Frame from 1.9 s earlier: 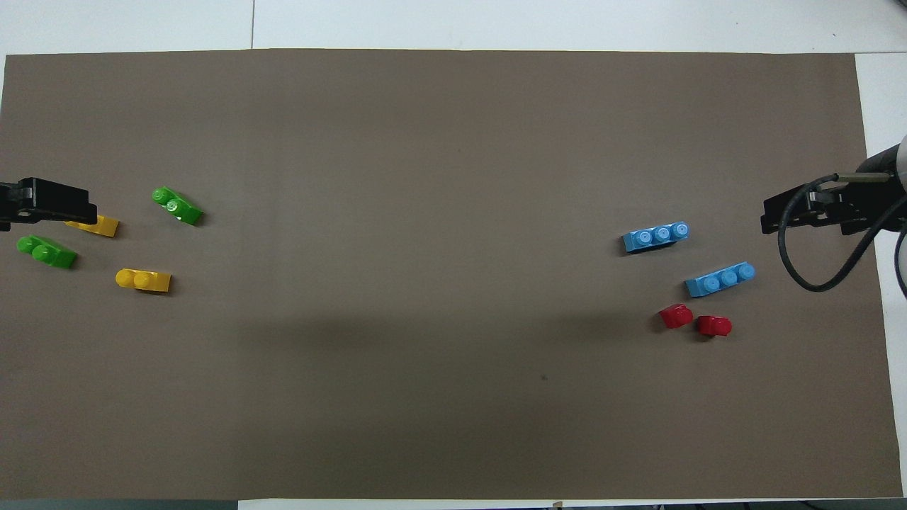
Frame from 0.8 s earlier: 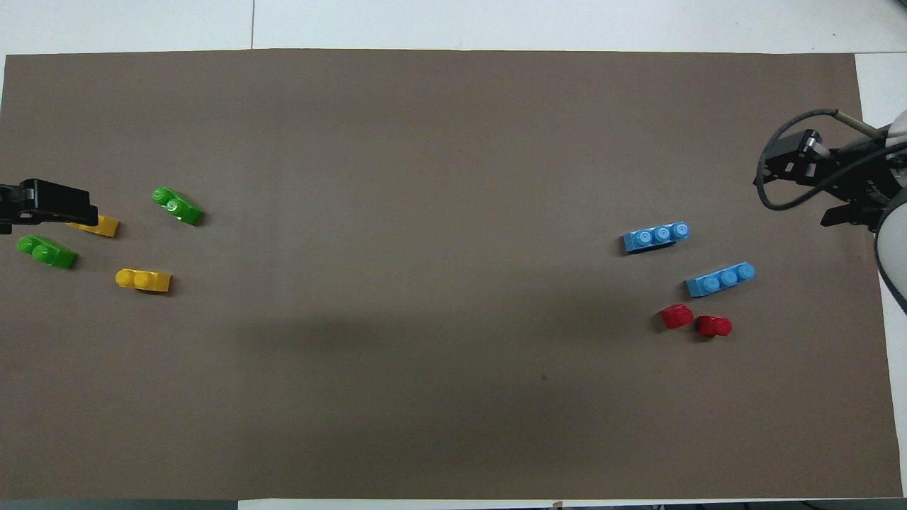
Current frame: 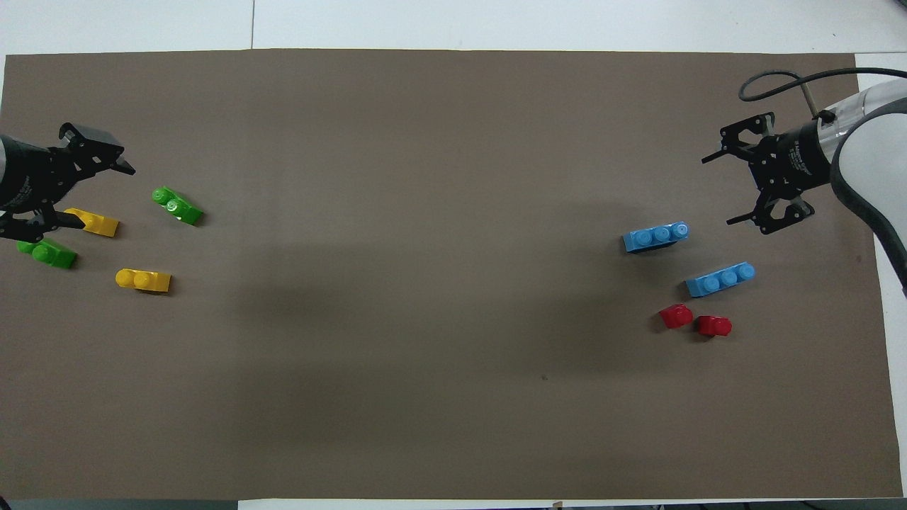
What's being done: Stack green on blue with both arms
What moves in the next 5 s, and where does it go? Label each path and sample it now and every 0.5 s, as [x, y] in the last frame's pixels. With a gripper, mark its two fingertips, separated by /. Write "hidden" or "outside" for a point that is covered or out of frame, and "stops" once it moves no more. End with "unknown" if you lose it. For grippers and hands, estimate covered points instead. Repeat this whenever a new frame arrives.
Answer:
green toy brick: [177, 205] [177, 205] [177, 205] [177, 205] [177, 205] [180, 201] [179, 197] [174, 193] [182, 201] [187, 205] [228, 217]
long blue toy brick: [656, 237] [656, 237] [656, 237] [656, 237] [656, 237] [656, 237] [656, 236] [656, 235] [619, 199] [491, 201] [400, 238]
robot's left gripper: [123, 168]/[76, 218] [149, 157]/[114, 205] [171, 158]/[143, 203] [166, 156]/[142, 201] [172, 163]/[149, 206] [177, 170]/[157, 208] [172, 181]/[164, 197] [162, 175]/[152, 193] [168, 186]/[161, 208] [172, 190]/[166, 214] [211, 204]/[210, 228]
robot's right gripper: [729, 217]/[706, 162] [712, 224]/[691, 174] [697, 224]/[678, 174] [686, 236]/[668, 188] [677, 247]/[660, 201] [669, 248]/[656, 211] [673, 243]/[664, 218] [673, 240]/[667, 223] [657, 205]/[651, 187] [502, 202]/[499, 181] [423, 247]/[422, 227]

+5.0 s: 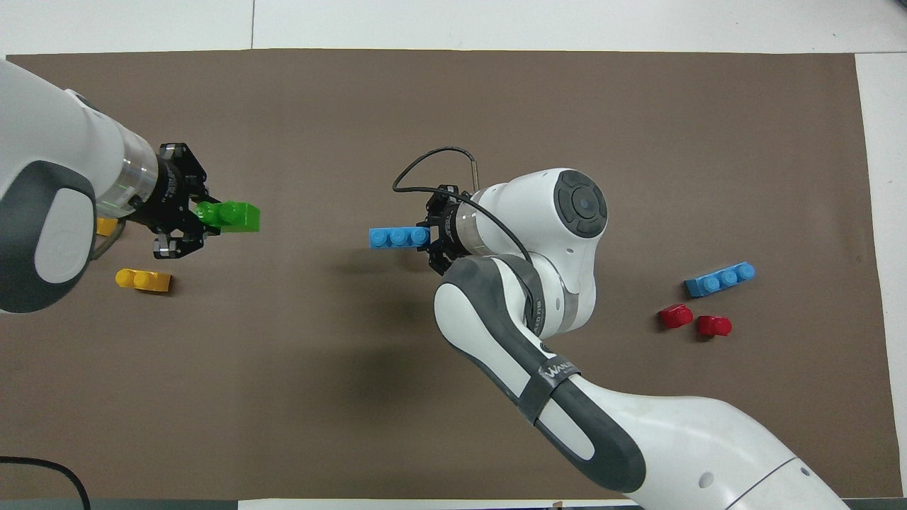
green toy brick: [228, 217] [310, 236] [362, 244] [379, 246] [387, 249] stops
robot's left gripper: [211, 204]/[210, 228] [303, 228]/[305, 250] [344, 237]/[348, 258] [365, 237]/[369, 256] [372, 241]/[374, 260] [375, 240]/[377, 259] [373, 230]/[372, 264] [303, 183]/[294, 239] [246, 178]/[208, 223] [200, 178]/[142, 204] [140, 193]/[69, 200]
robot's right gripper: [423, 247]/[422, 227] [418, 258]/[418, 239] [424, 260]/[425, 242] [422, 264]/[424, 246] [423, 264]/[424, 245] [423, 263]/[424, 245] [423, 263]/[424, 245] [430, 267]/[433, 231] [480, 236]/[484, 186] [607, 223]/[588, 172] [721, 229]/[668, 195]

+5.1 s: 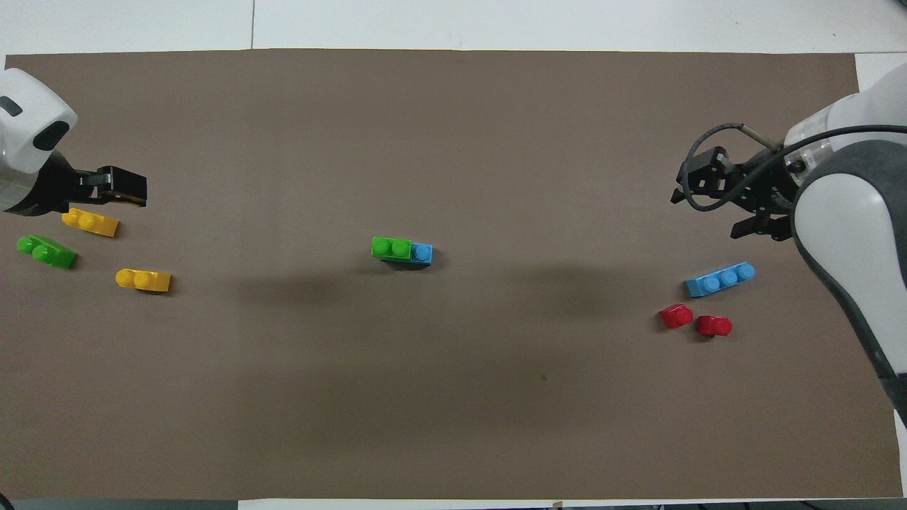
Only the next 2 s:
robot's left gripper: [135, 199]/[61, 205] [109, 211]/[28, 216] [111, 211]/[32, 216] stops
robot's right gripper: [734, 230]/[678, 199] [816, 232]/[741, 229] [827, 227]/[751, 228] stops

